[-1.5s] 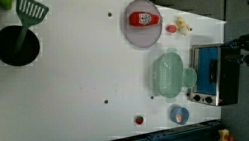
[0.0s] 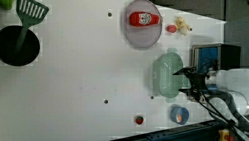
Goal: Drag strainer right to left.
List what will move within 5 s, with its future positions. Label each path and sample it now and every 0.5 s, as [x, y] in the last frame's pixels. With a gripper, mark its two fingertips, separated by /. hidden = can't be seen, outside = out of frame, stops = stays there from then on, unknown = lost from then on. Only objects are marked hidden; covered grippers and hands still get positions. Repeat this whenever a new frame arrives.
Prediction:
green oval strainer: [168, 75] [168, 75] [167, 75] [164, 74] [157, 74] [147, 74] [137, 75] [129, 75] [119, 74] [110, 74] [102, 75]
black robot gripper: [173, 74]/[179, 90] [164, 66]/[167, 82] [161, 68]/[162, 84] [157, 69]/[157, 84] [147, 68]/[148, 85] [137, 68]/[138, 85] [127, 68]/[128, 86] [119, 68]/[120, 87] [108, 66]/[109, 86] [98, 65]/[99, 86] [88, 67]/[90, 88]

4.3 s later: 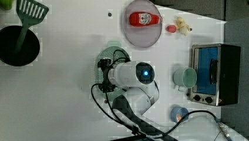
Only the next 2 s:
green oval strainer: [113, 74] [105, 75] [99, 76] stops
black robot gripper: [101, 65]/[102, 85] [92, 67]/[94, 87] [90, 73]/[93, 94] [115, 73]/[123, 95] [138, 66]/[149, 87]

